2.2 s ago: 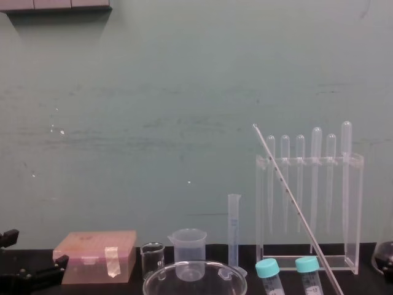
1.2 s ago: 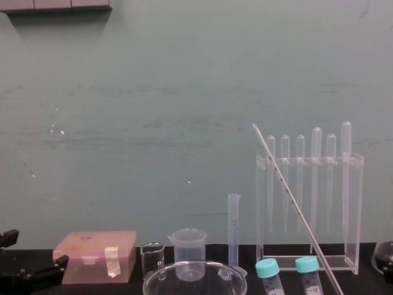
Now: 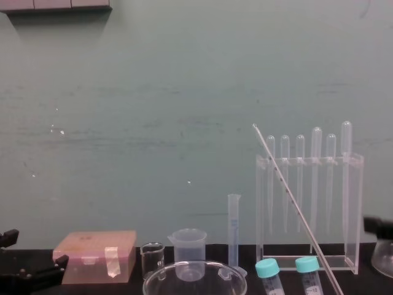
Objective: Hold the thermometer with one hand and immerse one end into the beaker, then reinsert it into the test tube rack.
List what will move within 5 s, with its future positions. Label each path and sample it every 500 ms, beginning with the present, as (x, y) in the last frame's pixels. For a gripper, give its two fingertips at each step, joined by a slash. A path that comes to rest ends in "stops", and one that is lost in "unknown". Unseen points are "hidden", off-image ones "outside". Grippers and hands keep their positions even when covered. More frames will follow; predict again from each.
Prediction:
glass thermometer: (309, 232) (309, 232) (309, 232) (309, 232) (309, 232) (308, 232) (308, 226) (315, 191) (327, 137) (264, 85) (209, 95)
right gripper: (367, 224)/(392, 211) (307, 178)/(339, 168) (263, 180)/(293, 168) (255, 179)/(282, 167) (260, 176)/(279, 168) (268, 173)/(275, 170) (273, 165)/(276, 162) (288, 119)/(291, 117) (315, 54)/(318, 52) (262, 12)/(265, 11) (206, 27)/(209, 26)

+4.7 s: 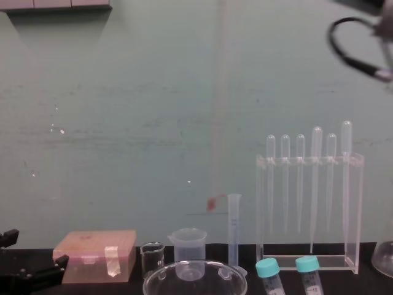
glass thermometer: (220, 65) (202, 115) (185, 166) (181, 191) (183, 197) (183, 199) (181, 199) stops
right gripper: (221, 0)/(224, 0) (196, 46)/(200, 44) (171, 91)/(175, 88) (163, 115)/(167, 111) (166, 121)/(170, 118) (165, 123)/(170, 119) (164, 123)/(168, 119) (163, 124)/(167, 120) stops

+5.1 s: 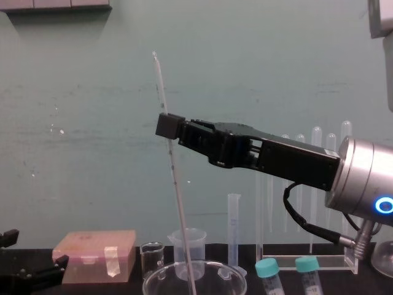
glass thermometer: (180, 201) (181, 200) (182, 199) (183, 199) (185, 200) (185, 201) (185, 180) (188, 147) (190, 113) (221, 110) (273, 127)
right gripper: (161, 126)/(166, 122) (163, 125)/(167, 122) (164, 125)/(168, 121) (165, 124)/(170, 121) (167, 126)/(171, 122) (167, 126)/(171, 122) (169, 100)/(174, 97) (174, 59)/(178, 57) (179, 17)/(183, 16) (211, 13)/(215, 12) (261, 34)/(265, 33)

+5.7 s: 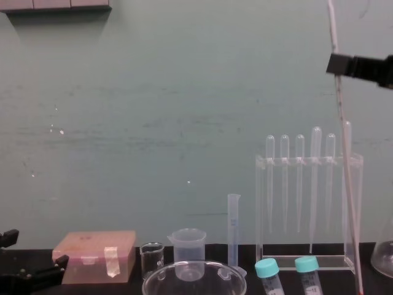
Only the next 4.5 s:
glass thermometer: (345, 151) (339, 179) (338, 194) (337, 208) (336, 222) (336, 224) (316, 233) stops
right gripper: (331, 65)/(335, 62) (323, 99)/(327, 96) (321, 116)/(324, 113) (318, 133)/(322, 130) (316, 149)/(319, 147) (314, 152)/(319, 150) (306, 151)/(321, 148) (298, 151)/(327, 147) (349, 216)/(364, 205) (389, 268)/(392, 250)

